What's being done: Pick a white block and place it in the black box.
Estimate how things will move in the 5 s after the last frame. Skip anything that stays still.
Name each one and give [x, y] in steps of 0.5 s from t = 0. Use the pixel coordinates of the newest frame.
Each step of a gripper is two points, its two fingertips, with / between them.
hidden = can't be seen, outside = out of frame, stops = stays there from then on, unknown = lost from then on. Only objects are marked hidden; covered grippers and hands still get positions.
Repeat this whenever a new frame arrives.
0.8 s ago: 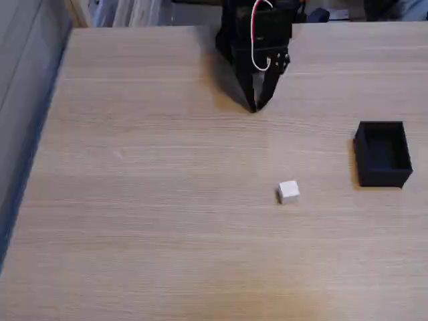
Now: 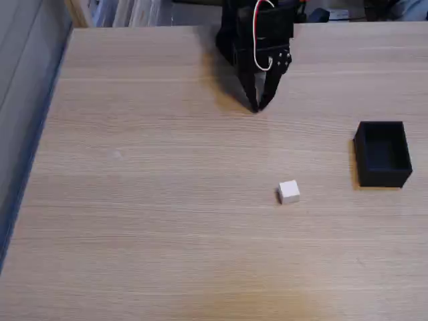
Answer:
gripper: [259, 109]/[259, 109] [258, 109]/[258, 109] [258, 109]/[258, 109] [260, 104]/[260, 104] [265, 111]/[289, 108] [266, 125]/[296, 122] [270, 151]/[300, 147] [268, 175]/[299, 172] [268, 188]/[299, 185] [274, 192]/[305, 189] [275, 195]/[302, 193]

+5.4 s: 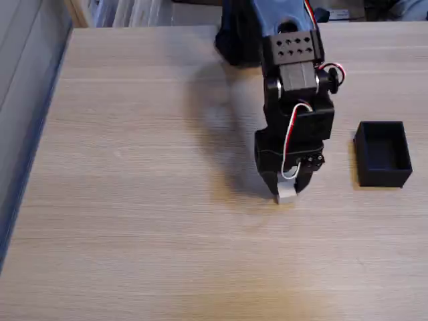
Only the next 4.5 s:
white block: [286, 192] [288, 169] [328, 121] [348, 135] [367, 149] [386, 163] stops
gripper: [278, 195]/[291, 194] [280, 173]/[292, 171] [320, 126]/[331, 122] [389, 109]/[399, 102] [391, 136]/[401, 130] [383, 141]/[403, 130] [327, 126]/[327, 126] [275, 121]/[275, 121] [259, 113]/[259, 113] [256, 109]/[256, 109]

